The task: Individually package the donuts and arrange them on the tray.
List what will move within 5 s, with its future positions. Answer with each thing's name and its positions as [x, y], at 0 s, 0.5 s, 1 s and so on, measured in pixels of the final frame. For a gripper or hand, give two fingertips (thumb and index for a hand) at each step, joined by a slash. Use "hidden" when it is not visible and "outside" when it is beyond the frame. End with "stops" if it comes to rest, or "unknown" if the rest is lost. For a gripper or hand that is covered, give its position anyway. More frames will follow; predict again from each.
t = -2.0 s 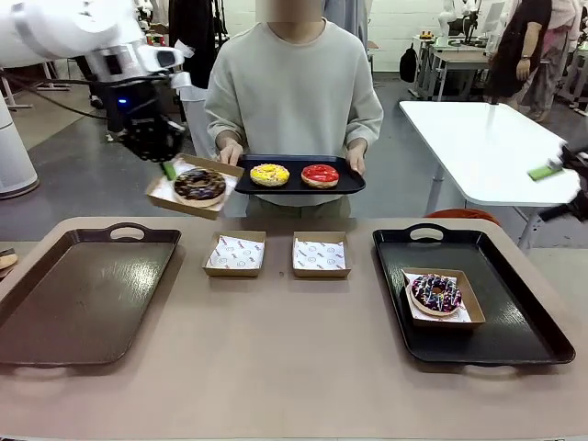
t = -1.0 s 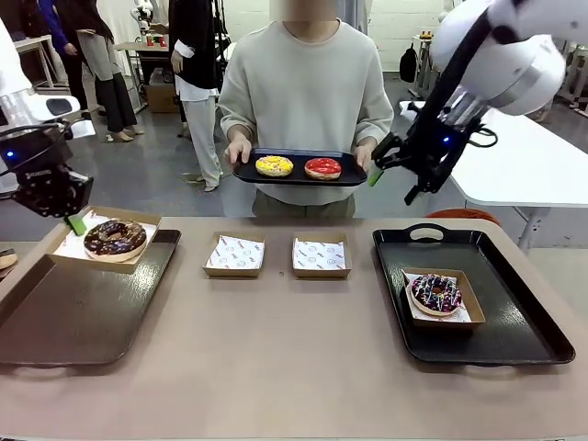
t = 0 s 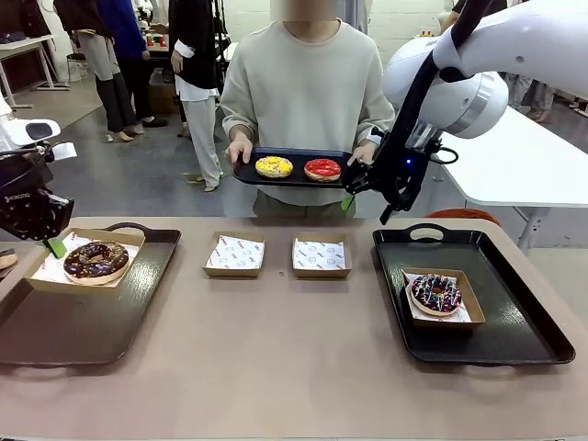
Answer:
chocolate donut with sprinkles: [96, 263] [96, 263] [85, 293] [85, 302] [88, 311] [94, 315] [101, 315] [102, 318] [104, 321] stops
paper-lined cardboard box: [85, 261] [85, 261] [73, 291] [72, 301] [75, 310] [82, 314] [89, 314] [90, 317] [91, 321] stops
robot's left gripper: [60, 255]/[59, 255] [60, 256]/[60, 256] [48, 279]/[47, 279] [46, 289]/[45, 289] [50, 299]/[49, 299] [55, 303]/[55, 303] [63, 304]/[63, 305] [65, 309]/[65, 309] [80, 309]/[50, 310] [86, 306]/[42, 308] [87, 304]/[39, 306]
robot's right gripper: [380, 223]/[345, 209] [381, 223]/[345, 210] [377, 229]/[339, 226] [366, 241]/[329, 240] [364, 249]/[328, 247] [364, 255]/[328, 253] [364, 256]/[328, 254] [364, 257]/[328, 255] [354, 259]/[338, 258] [352, 260]/[338, 259] [346, 260]/[345, 260]

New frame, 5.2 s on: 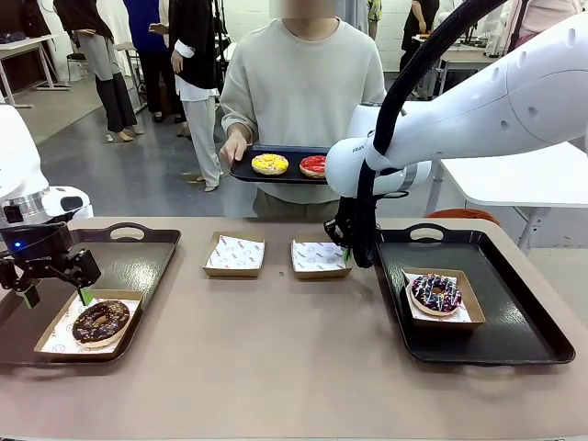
yellow frosted donut: [269, 164] [269, 163] [269, 162] [268, 163] [266, 165] [285, 151] [322, 192] [329, 208] [329, 209] [329, 209] [334, 206]
red frosted donut: [318, 166] [318, 165] [318, 164] [317, 164] [314, 166] [313, 166] [313, 168] [313, 169] [310, 174] [299, 176] [298, 175]
paper-lined cardboard box: [321, 256] [325, 240] [329, 225] [332, 213] [331, 210] [331, 210] [331, 210] [331, 212] [331, 212] [331, 212] [336, 209]
small dark serving tray: [295, 164] [295, 163] [294, 162] [293, 163] [291, 165] [290, 165] [290, 167] [290, 168] [286, 173] [275, 175] [273, 173]
hand on the left: [237, 160]/[230, 164] [244, 152]/[234, 160] [250, 145]/[237, 156] [279, 144]/[268, 153] [275, 154]/[278, 169] [296, 142]/[298, 155] [334, 177]/[338, 194] [327, 174]/[326, 194] [221, 156]/[212, 175] [216, 170]/[207, 176] [214, 167]/[205, 174]
hand on the right: outside outside outside [353, 157]/[358, 165] [351, 159]/[356, 167] [349, 160]/[355, 168] [347, 161]/[354, 168] [346, 162]/[353, 169] [343, 164]/[349, 172] [335, 172]/[343, 176] [336, 171]/[343, 175]
robot's left gripper: [86, 303]/[37, 305] [78, 274]/[41, 291] outside outside outside outside outside outside outside outside outside
robot's right gripper: [346, 259]/[345, 259] [346, 241]/[346, 241] [358, 218]/[358, 218] [361, 214]/[360, 214] [360, 211]/[359, 211] [360, 211]/[359, 211] [360, 211]/[359, 211] [360, 211]/[359, 211] [360, 211]/[359, 211] [360, 211]/[359, 211] [370, 206]/[369, 206]

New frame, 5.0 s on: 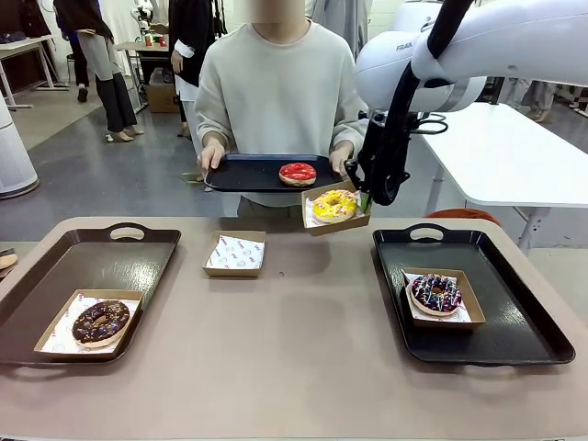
yellow frosted donut: [334, 206] [369, 213] [403, 221] [430, 229] [427, 232] [426, 232] [426, 232] [426, 232] [427, 235] [430, 240] [427, 245]
red frosted donut: [298, 175] [306, 173] [313, 172] [320, 171] stops
paper-lined cardboard box: [336, 209] [372, 215] [408, 222] [437, 230] [434, 233] [434, 233] [434, 233] [434, 233] [435, 235] [438, 241] [433, 246]
small dark serving tray: [273, 173] [281, 171] [290, 170] [297, 169] stops
hand on the left: [214, 167]/[205, 174] [222, 166]/[214, 171] [230, 164]/[223, 169] [237, 163]/[231, 167] stops
hand on the right: [336, 171]/[343, 175] [344, 170]/[351, 175] [352, 168]/[359, 174] [359, 167]/[366, 174] stops
robot's left gripper: outside [13, 173]/[2, 219] [108, 181]/[80, 216] [157, 210]/[122, 235] [194, 228]/[156, 243] [219, 231]/[181, 236] [229, 238]/[192, 241] [229, 236]/[192, 240] [229, 236]/[192, 240] [233, 240]/[196, 243] [239, 244]/[201, 245]
robot's right gripper: [370, 206]/[369, 206] [444, 214]/[444, 214] [465, 230]/[464, 230] [466, 236]/[465, 236] [461, 241]/[461, 241] [461, 240]/[460, 240] [461, 240]/[460, 240] [461, 240]/[460, 240] [461, 240]/[460, 240] [465, 246]/[464, 246] [464, 253]/[463, 253]

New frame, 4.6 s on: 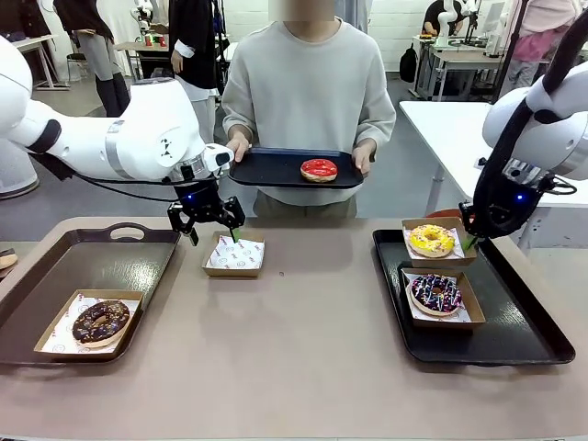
yellow frosted donut: [431, 241] [426, 246] [422, 250] stops
paper-lined cardboard box: [438, 242] [432, 247] [428, 251] stops
paper-lined cardboard box: [235, 255] [235, 255] [235, 255] [235, 255] [235, 255] [235, 255] [235, 255] [236, 254] [237, 247] [242, 227] [253, 205]
hand on the left: [238, 161]/[231, 165] [240, 160]/[232, 165] [241, 159]/[232, 165] [240, 159]/[231, 164] [240, 160]/[231, 164] [239, 160]/[231, 164] [239, 160]/[230, 164] [238, 159]/[230, 163] [237, 155]/[229, 160] [254, 152]/[248, 158] [298, 153]/[299, 163]
robot's left gripper: [236, 241]/[199, 244] [239, 244]/[201, 245] [238, 246]/[200, 247] [234, 247]/[197, 248] [230, 251]/[192, 251] [223, 256]/[199, 257] [215, 258]/[204, 258] [211, 259]/[209, 259] [211, 255]/[210, 255] [211, 220]/[210, 220] [224, 198]/[223, 198]
robot's right gripper: [466, 248]/[465, 248] [461, 254]/[461, 254] [453, 259]/[452, 259] [453, 259]/[452, 259] [454, 256]/[453, 256] [462, 259]/[449, 255] [467, 259]/[446, 253] [475, 259]/[443, 250] [482, 257]/[446, 246] [519, 256]/[490, 234] [580, 267]/[574, 235]

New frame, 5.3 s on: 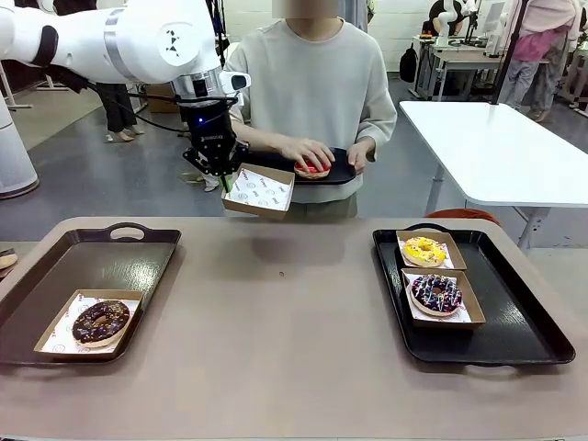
red frosted donut: [312, 167] [311, 157] [280, 161] [269, 188] [268, 194] [268, 194] [207, 198] [147, 228] [134, 241] [131, 249] [129, 255]
paper-lined cardboard box: [260, 191] [264, 189] [264, 189] [264, 192] [264, 192] [264, 193] [200, 195] [138, 225] [125, 239] [123, 246] [120, 252]
small dark serving tray: [289, 164] [289, 164] [291, 164] [293, 166] [292, 169] [282, 177] [282, 177] [305, 174] [345, 165] [388, 154] [427, 149]
hand on the left: [324, 153]/[330, 166] [322, 147]/[326, 163] [297, 152]/[290, 165] [291, 175]/[285, 186] outside outside [220, 166]/[213, 173] [241, 168]/[236, 176] [295, 164]/[291, 172] [356, 158]/[353, 167] [413, 158]/[410, 166]
hand on the right: [351, 164]/[358, 172] [351, 165]/[358, 172] [354, 164]/[361, 172] [354, 164]/[361, 172] [352, 166]/[360, 174] [344, 175]/[351, 180] [343, 173]/[350, 179] [365, 168]/[362, 172] [386, 154]/[386, 156] [407, 139]/[412, 138] [422, 133]/[432, 129]
robot's left gripper: [229, 190]/[229, 190] [234, 188]/[234, 188] [234, 188]/[234, 188] [234, 188]/[234, 188] [234, 188]/[234, 188] [234, 188]/[234, 188] [172, 186]/[171, 186] [99, 224]/[98, 224] [87, 248]/[86, 248] [88, 250]/[88, 250] [89, 252]/[88, 252]

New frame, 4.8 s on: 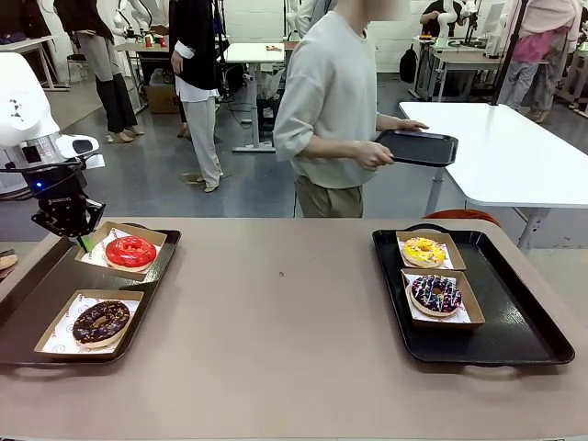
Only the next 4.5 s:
red frosted donut: [130, 254] [128, 256] [123, 258] [114, 258] [110, 260] stops
paper-lined cardboard box: [121, 251] [119, 254] [114, 256] [106, 256] [102, 258] stops
small dark serving tray: [414, 148] [447, 150] [475, 156] [495, 167] [505, 169] stops
hand on the left: [392, 155]/[390, 164] [443, 163]/[440, 170] [483, 171]/[480, 179] [505, 179]/[502, 189] [513, 181]/[511, 190] stops
hand on the right: [419, 130]/[428, 128] [428, 136]/[437, 131] [441, 142]/[448, 137] [460, 148]/[464, 145] [470, 148]/[477, 147] stops
robot's left gripper: [88, 250]/[88, 250] [89, 259]/[89, 259] [82, 254]/[82, 254] [72, 255]/[72, 255] [86, 252]/[52, 256] [87, 249]/[47, 253] [83, 245]/[48, 248] [66, 227]/[36, 243] outside outside

